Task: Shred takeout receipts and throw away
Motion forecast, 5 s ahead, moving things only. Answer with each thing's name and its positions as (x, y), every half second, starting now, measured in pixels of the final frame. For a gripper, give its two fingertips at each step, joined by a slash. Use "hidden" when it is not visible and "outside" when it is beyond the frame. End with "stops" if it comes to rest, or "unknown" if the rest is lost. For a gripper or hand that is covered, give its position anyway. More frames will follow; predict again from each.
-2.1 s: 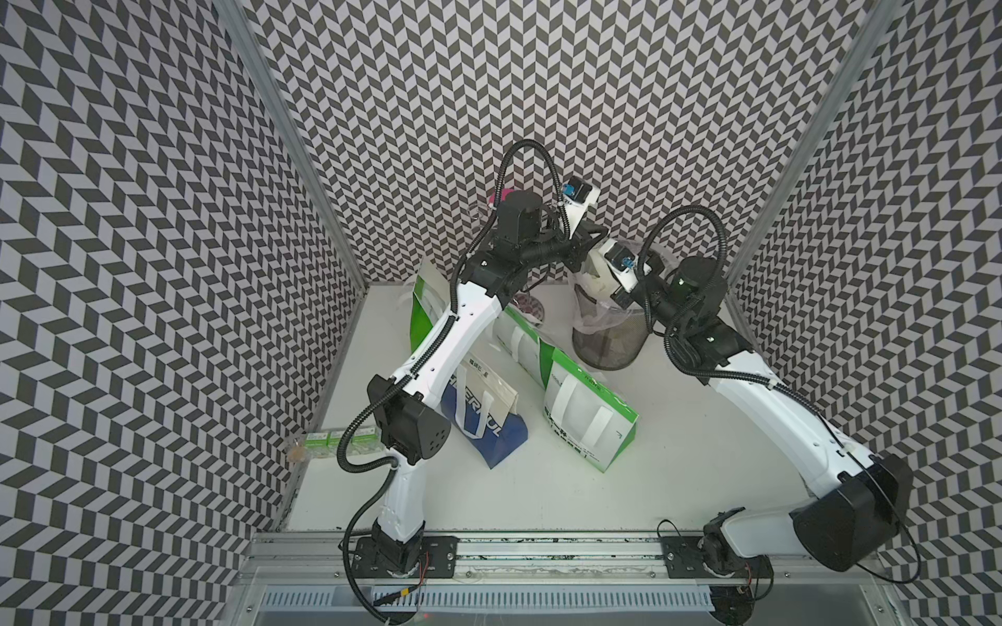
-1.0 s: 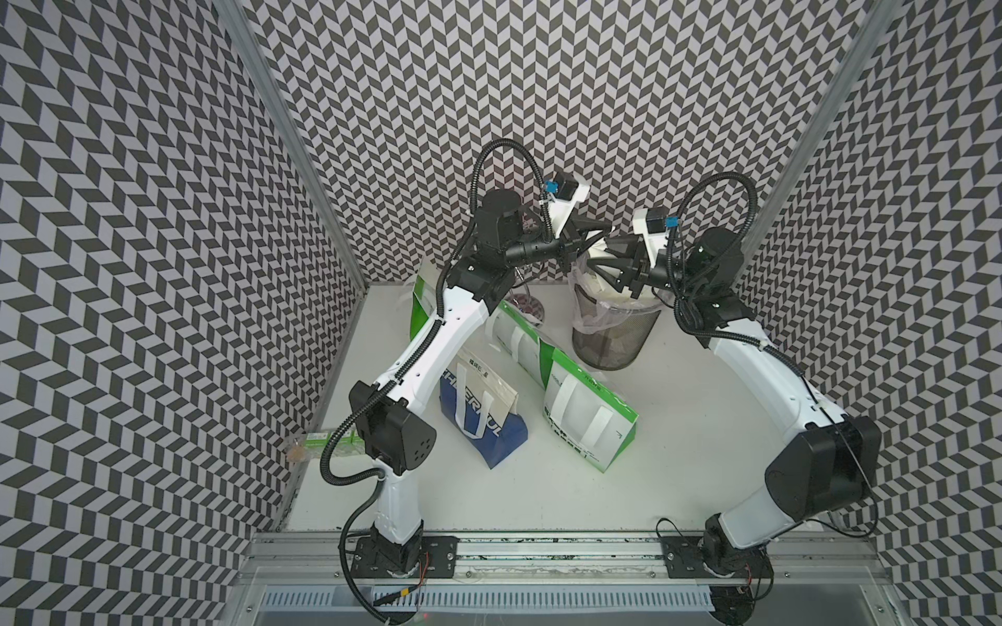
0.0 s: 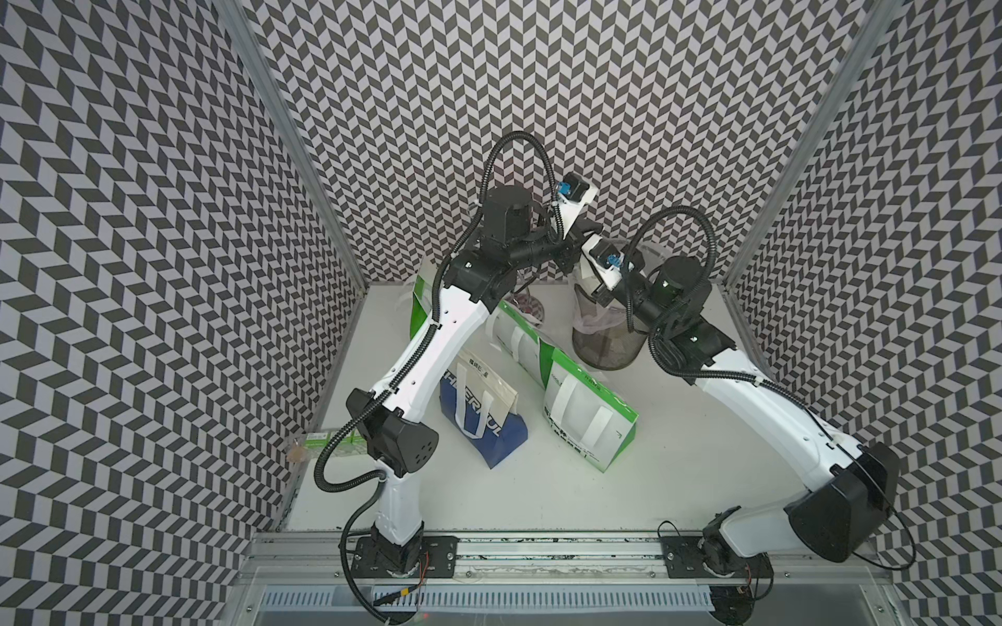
white paper receipt: (592, 271) (614, 283) (642, 269) (640, 266) (632, 268) (623, 269) (620, 271) (617, 269) (611, 279) stops
robot's left gripper: (597, 226)/(598, 226) (578, 224)/(578, 224) (612, 237)/(612, 237) (609, 244)/(626, 258) (603, 238)/(617, 261) (621, 258)/(627, 275) (626, 265)/(626, 266) (611, 265)/(611, 265) (599, 273)/(599, 273) stops
robot's right gripper: (578, 248)/(578, 248) (620, 233)/(620, 233) (655, 236)/(655, 236) (646, 243)/(646, 243) (641, 240)/(641, 240) (637, 241)/(637, 241) (635, 243)/(635, 243) (620, 254)/(632, 236) (604, 266)/(612, 249) (599, 266)/(599, 265) (594, 259)/(594, 259)

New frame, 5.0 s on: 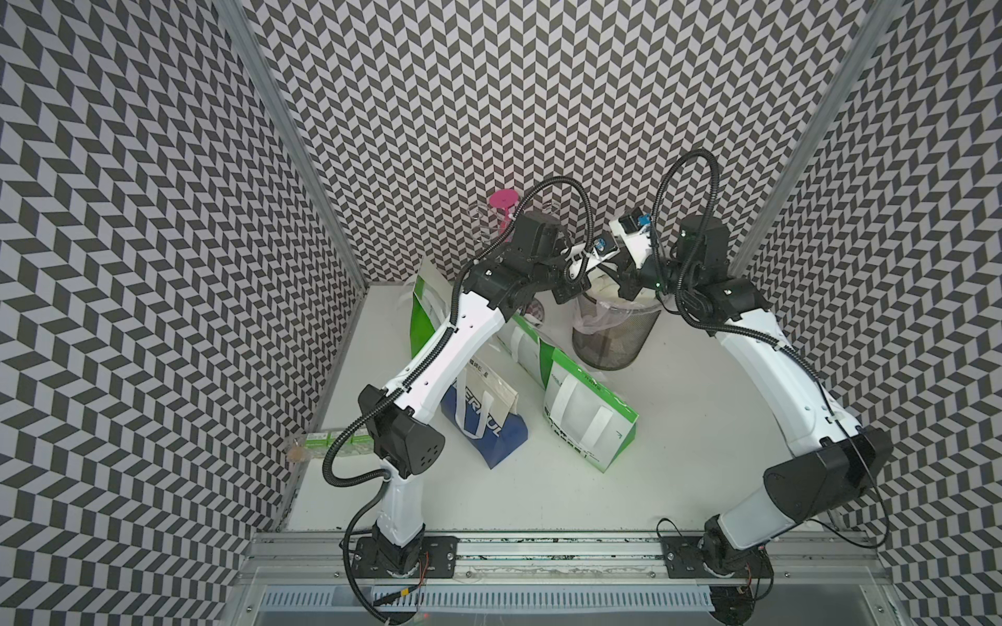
white paper receipt: (606, 279) (612, 269) (632, 250) (629, 283) (628, 286) hidden hidden hidden hidden hidden (628, 285)
long white paper receipt: (434, 282) (434, 282) (434, 282) (434, 282) (434, 282) (434, 282) (434, 282) (437, 284) (440, 285) (449, 290) (463, 294)
green and white takeout bag: (431, 318) (431, 318) (431, 318) (431, 318) (431, 318) (431, 318) (431, 318) (431, 318) (431, 319) (435, 322) (451, 326)
robot's left gripper: (593, 268)/(594, 269) (586, 255)/(586, 256) (596, 262)/(596, 263) (612, 257)/(612, 258) (607, 240)/(626, 267) (548, 218)/(576, 245) (433, 250)/(467, 263) (402, 272)/(422, 276) (418, 284)/(421, 284) (428, 291)/(429, 291) (439, 297)/(439, 298)
robot's right gripper: (594, 259)/(594, 259) (595, 252)/(595, 252) (639, 236)/(639, 236) (634, 244)/(638, 243) (630, 244)/(650, 237) (610, 259)/(632, 245) (560, 279)/(579, 259) (547, 283)/(566, 263) (545, 285)/(563, 265) (536, 275)/(554, 252) (498, 290)/(515, 262)

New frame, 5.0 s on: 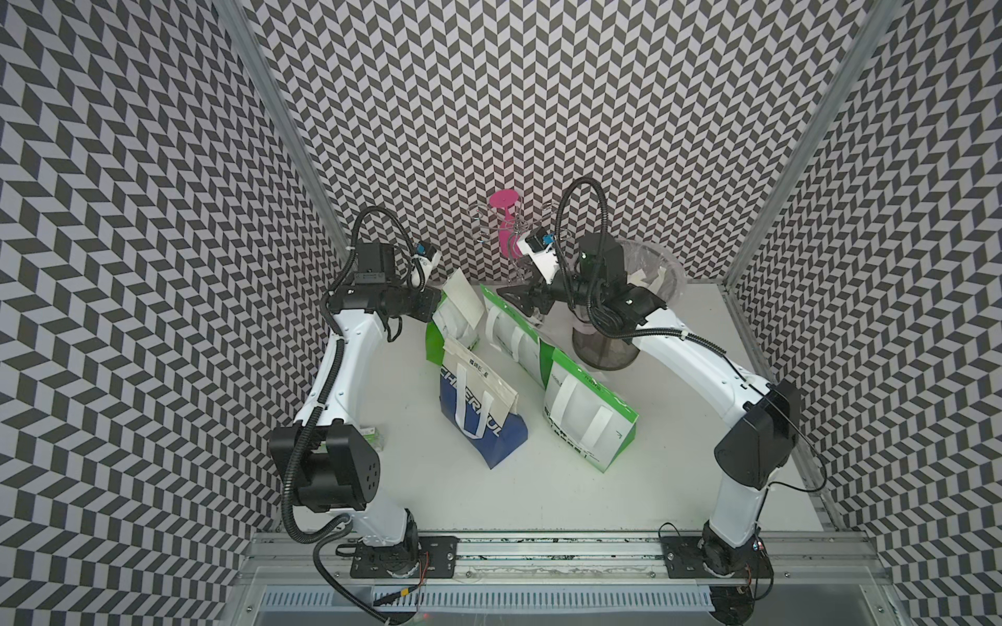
long white paper receipt: (463, 294) (462, 282) (467, 276) (468, 274) (470, 277) (471, 281) (473, 284) (476, 288) (478, 290) stops
robot's right gripper: (498, 290)/(515, 262) (473, 291)/(491, 263) (458, 296)/(478, 268) (457, 286)/(478, 260) (461, 280)/(475, 263) (467, 273)/(473, 266) (467, 276)/(473, 267) (465, 285)/(473, 274) (462, 279)/(469, 269) (463, 285)/(467, 279) (464, 281)/(464, 281)

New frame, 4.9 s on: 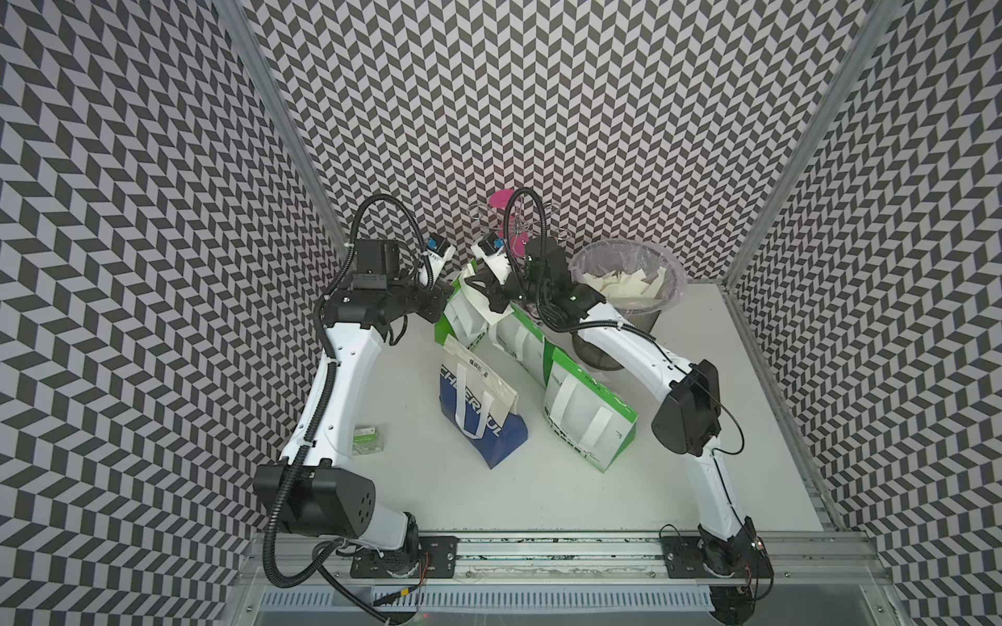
long white paper receipt: (484, 291) (488, 280) (512, 274) (548, 269) (582, 265) (595, 273) (602, 281) (598, 284) (593, 287) stops
robot's left gripper: (453, 290)/(453, 290) (445, 294)/(446, 295) (445, 300)/(446, 301) (441, 287)/(461, 296) (522, 237)/(540, 259) (583, 235)/(593, 253) (595, 241)/(597, 245) (596, 243)/(597, 244) (593, 253)/(594, 254) stops
robot's right gripper: (464, 280)/(465, 280) (468, 272)/(468, 272) (508, 252)/(508, 252) (538, 249)/(538, 249) (581, 239)/(581, 239) (598, 248)/(598, 248) (594, 255)/(594, 255) (597, 265)/(606, 247) (600, 258)/(605, 243) (596, 257)/(596, 256) (590, 268)/(590, 267)

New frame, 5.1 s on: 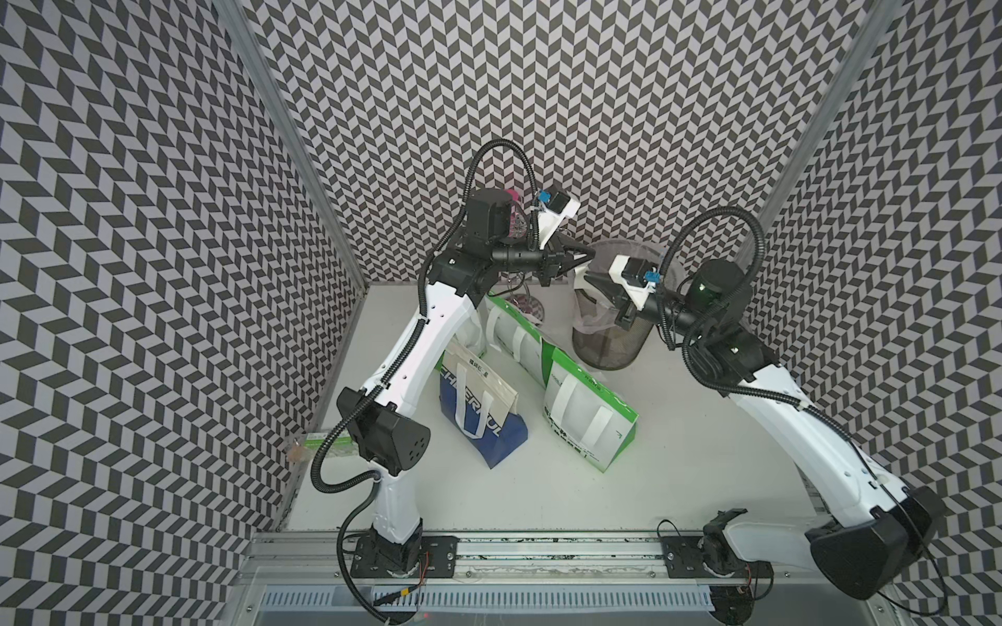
long white paper receipt: (592, 291) (635, 264) (679, 238) (677, 235) (659, 249) (626, 273) (610, 280) (607, 282) (606, 280) stops
robot's left gripper: (594, 253)/(594, 254) (587, 243)/(588, 244) (603, 251)/(604, 252) (606, 234)/(606, 234) (613, 236)/(631, 254) (605, 229)/(616, 254) (619, 248)/(621, 263) (603, 245)/(608, 265) (614, 254)/(619, 272) (618, 264)/(618, 265) (610, 263)/(610, 264)
robot's right gripper: (586, 274)/(587, 274) (622, 255)/(622, 255) (684, 223)/(685, 223) (707, 210)/(707, 210) (679, 222)/(679, 222) (645, 248)/(646, 248) (634, 253)/(634, 253) (631, 254)/(631, 254) (628, 254)/(628, 254) (630, 253)/(630, 253) (611, 256)/(617, 244)

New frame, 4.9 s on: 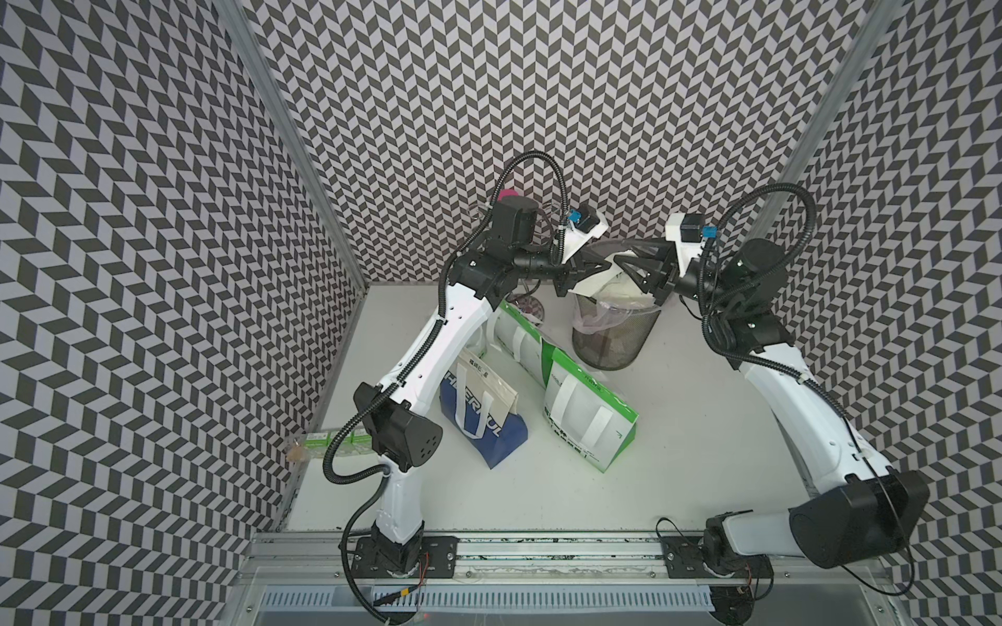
robot's left gripper: (610, 264)/(610, 265) (605, 269)/(605, 270) (599, 264)/(599, 265) (614, 266)/(614, 267) (595, 244)/(596, 245) (603, 242)/(604, 243) (611, 244)/(611, 244) (606, 240)/(607, 242) (603, 244)/(609, 256) (608, 256)/(608, 257) (597, 243)/(597, 243)
robot's right gripper: (614, 256)/(621, 244) (603, 263)/(604, 261) (598, 256)/(598, 256) (609, 249)/(609, 249) (630, 246)/(637, 243) (599, 272)/(608, 255) (596, 280)/(596, 265) (593, 275)/(593, 275) (589, 268)/(589, 268) (581, 267)/(581, 267) (592, 258)/(592, 258)

